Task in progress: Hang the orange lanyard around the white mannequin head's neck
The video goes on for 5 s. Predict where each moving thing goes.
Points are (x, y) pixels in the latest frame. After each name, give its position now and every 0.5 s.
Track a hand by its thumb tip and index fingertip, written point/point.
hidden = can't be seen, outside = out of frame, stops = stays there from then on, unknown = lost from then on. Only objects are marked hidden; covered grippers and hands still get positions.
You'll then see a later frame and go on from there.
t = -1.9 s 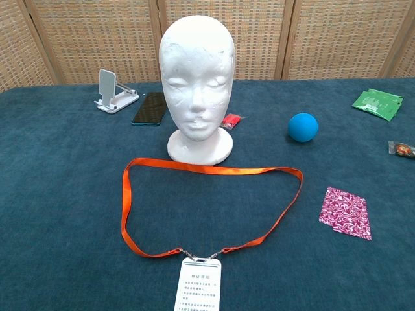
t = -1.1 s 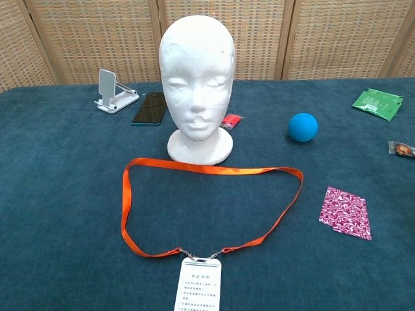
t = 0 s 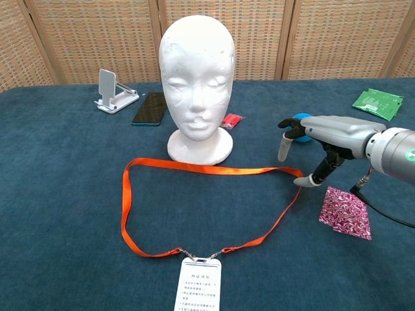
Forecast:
left robot hand: outside outside outside outside outside (0, 117)/(14, 89) (93, 142)/(105, 120) (136, 159)/(145, 143) (147, 165)/(154, 154) (151, 165)/(155, 159) (154, 167)/(155, 163)
right robot hand: (295, 181)/(281, 160) (290, 175)/(283, 162) (290, 176)/(287, 166) (291, 172)/(291, 169) (290, 171)/(290, 167) (290, 174)/(290, 170) (287, 171)/(286, 167) (286, 171)/(285, 167) (286, 173)/(285, 169) stops

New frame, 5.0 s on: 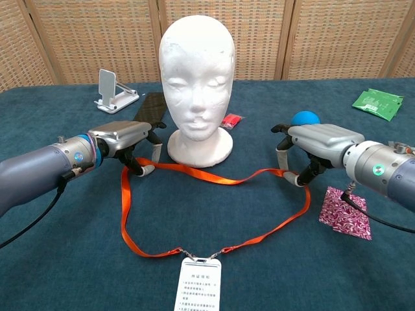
orange lanyard with white badge: (205, 231) (204, 229) (206, 227) (203, 222) (197, 189) (216, 141) (223, 110) (219, 99) (216, 89) (217, 93) (209, 119)
left robot hand: (154, 167)/(155, 163) (153, 161)/(154, 157) (135, 156)/(136, 152) (115, 142)/(117, 137) (116, 82)/(117, 77) (121, 46)/(122, 41) (122, 25)/(122, 20) (124, 13)/(123, 9) (123, 6)/(121, 1) (124, 19)/(122, 14) (139, 30)/(136, 2)
right robot hand: (285, 174)/(284, 170) (285, 174)/(285, 170) (289, 176)/(287, 172) (289, 171)/(287, 167) (292, 105)/(290, 100) (314, 46)/(315, 40) (317, 23)/(318, 17) (300, 11)/(301, 6) (295, 0)/(296, 0) (290, 3)/(290, 0) (280, 26)/(275, 0)

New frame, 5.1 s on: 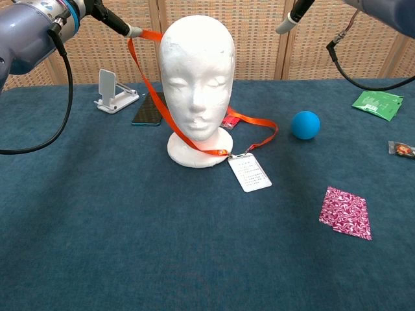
orange lanyard with white badge: (207, 124) (201, 152) (201, 152) (201, 152) (201, 152) (201, 152) (201, 152) (201, 152) (202, 154) (203, 170) (204, 187)
left robot hand: (141, 32)/(139, 0) (129, 33)/(126, 0) (65, 52)/(58, 0) outside outside outside outside outside outside outside outside
right robot hand: (278, 31)/(272, 0) (289, 28)/(282, 0) (344, 35)/(337, 0) (382, 77)/(353, 49) (351, 127)/(311, 108) (305, 156)/(269, 143) (276, 171)/(246, 161) (270, 172)/(246, 164) (274, 181)/(255, 179) (270, 209)/(248, 210) (260, 228)/(236, 232)

